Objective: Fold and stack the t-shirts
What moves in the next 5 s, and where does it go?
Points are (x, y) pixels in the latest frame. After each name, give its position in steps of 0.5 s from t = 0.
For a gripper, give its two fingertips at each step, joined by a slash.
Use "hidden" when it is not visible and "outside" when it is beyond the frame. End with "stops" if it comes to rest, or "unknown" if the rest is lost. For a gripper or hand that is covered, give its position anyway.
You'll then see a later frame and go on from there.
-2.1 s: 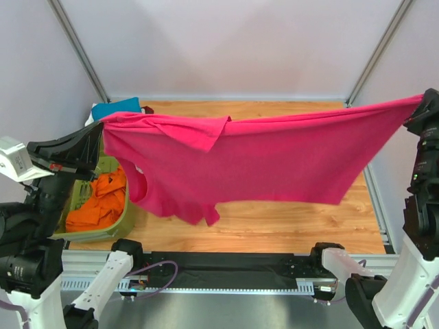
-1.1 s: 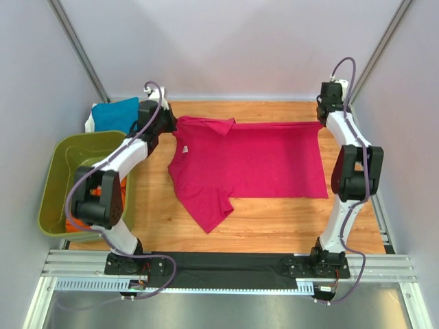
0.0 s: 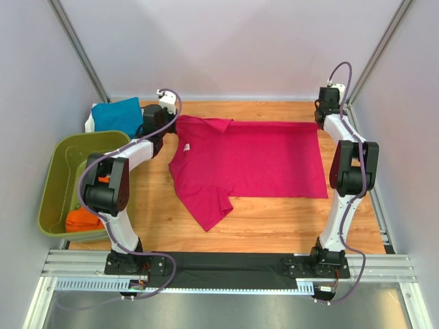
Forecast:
robot's left gripper: (175, 119)/(175, 119) (175, 116)/(175, 116) (178, 114)/(178, 114) (177, 124)/(177, 124) (175, 124)/(175, 124) (175, 129)/(175, 129) (171, 133)/(177, 137) (169, 106)/(187, 111) (226, 124)/(243, 129) (227, 131)/(240, 137) (231, 133)/(238, 136)
robot's right gripper: (330, 121)/(330, 121) (330, 120)/(330, 120) (330, 117)/(330, 117) (326, 128)/(326, 128) (327, 126)/(327, 126) (326, 132)/(326, 132) (321, 138)/(328, 139) (317, 120)/(338, 126) (303, 122)/(318, 130) (300, 127)/(314, 135) (300, 127)/(314, 135)

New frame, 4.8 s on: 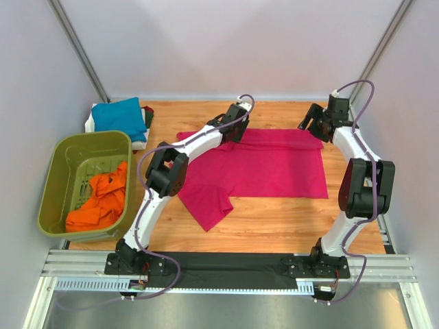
robot's left gripper: (230, 133)/(238, 137) (231, 131)/(239, 135) (230, 136)/(235, 139) (232, 135)/(232, 135) (226, 133)/(226, 133) (226, 142)/(226, 142) (225, 139)/(225, 139) (224, 136)/(224, 136) (226, 136)/(227, 136) (231, 145)/(231, 145) (228, 149)/(228, 149)
robot's right gripper: (300, 127)/(314, 135) (300, 127)/(314, 135) (300, 127)/(314, 135) (300, 128)/(314, 135) (299, 129)/(313, 137) (300, 134)/(312, 141) (305, 130)/(308, 132) (311, 137)/(313, 138) (322, 141)/(323, 142) stops

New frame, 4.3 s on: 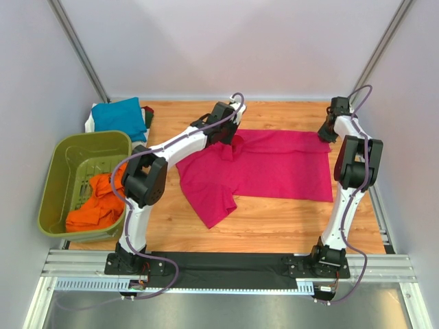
robot's left gripper: (231, 138)/(231, 138) (228, 152)/(228, 152) (221, 156)/(221, 156) (215, 153)/(215, 153) (214, 157)/(214, 157) (200, 152)/(213, 159) (191, 140)/(205, 136) (198, 146)/(211, 141) (198, 147)/(207, 142) (199, 148)/(203, 146) (194, 144)/(206, 141)
robot's right gripper: (323, 141)/(324, 142) (323, 141)/(324, 142) (323, 141)/(324, 142) (323, 141)/(324, 142) (323, 141)/(324, 142) (323, 141)/(324, 142) (323, 142)/(324, 142) (316, 130)/(324, 134) (275, 137)/(279, 138) (280, 142)/(282, 143) (255, 130)/(264, 132)

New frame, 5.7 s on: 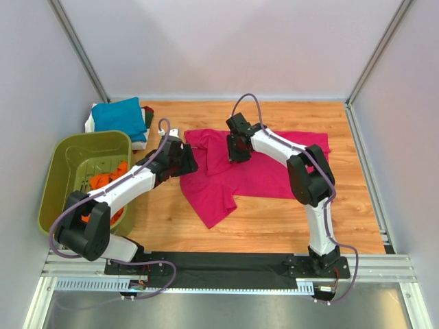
robot's left gripper: (185, 169)/(198, 166) (187, 169)/(199, 166) (191, 170)/(202, 167) (203, 175)/(213, 172) (218, 174)/(226, 171) (223, 172)/(228, 169) (218, 171)/(225, 167) (212, 178)/(219, 174) (213, 173)/(220, 170) (221, 175)/(229, 171) (221, 175)/(228, 172)
robot's right gripper: (232, 162)/(238, 162) (237, 160)/(240, 160) (238, 158)/(238, 158) (248, 148)/(248, 148) stops

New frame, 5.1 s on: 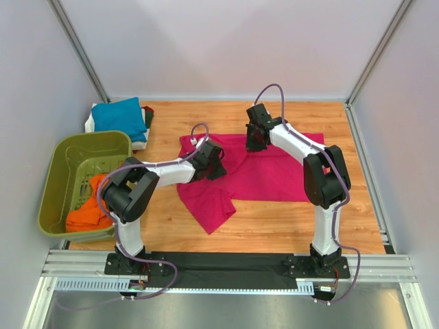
robot's left gripper: (223, 174)/(226, 173) (223, 165)/(223, 165) (218, 155)/(218, 155) (213, 169)/(213, 169) (213, 175)/(213, 175) (207, 180)/(216, 177) (195, 128)/(205, 124) (200, 147)/(204, 145) (189, 144)/(191, 143) (186, 141)/(189, 140) (185, 140)/(190, 139)
robot's right gripper: (250, 151)/(250, 151) (251, 150)/(251, 150) (248, 148)/(248, 148) (248, 158)/(248, 158) (251, 166)/(251, 166) (248, 170)/(257, 171) (265, 126)/(271, 127) (287, 145)/(288, 146) (294, 151)/(294, 151) (297, 151)/(297, 151) (302, 130)/(305, 132)

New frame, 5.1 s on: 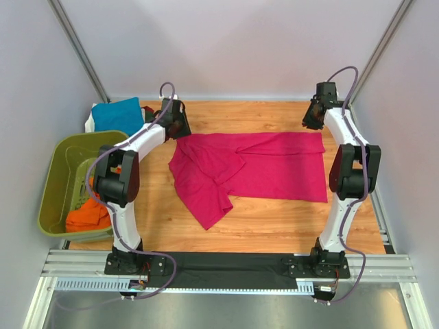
robot's left gripper: (185, 135)/(191, 133) (191, 139)/(197, 138) (186, 143)/(189, 142) (182, 141)/(185, 139) (183, 133)/(194, 129) (181, 153)/(191, 148) (187, 153)/(193, 150) (188, 152)/(191, 151) (187, 153)/(195, 150) (188, 154)/(195, 150) (194, 158)/(202, 154)
robot's right gripper: (305, 126)/(307, 127) (309, 140)/(310, 141) (316, 145)/(316, 145) (313, 144)/(314, 144) (315, 129)/(321, 133) (316, 149)/(322, 152) (320, 151)/(326, 155) (321, 152)/(327, 156) (320, 147)/(325, 151) stops

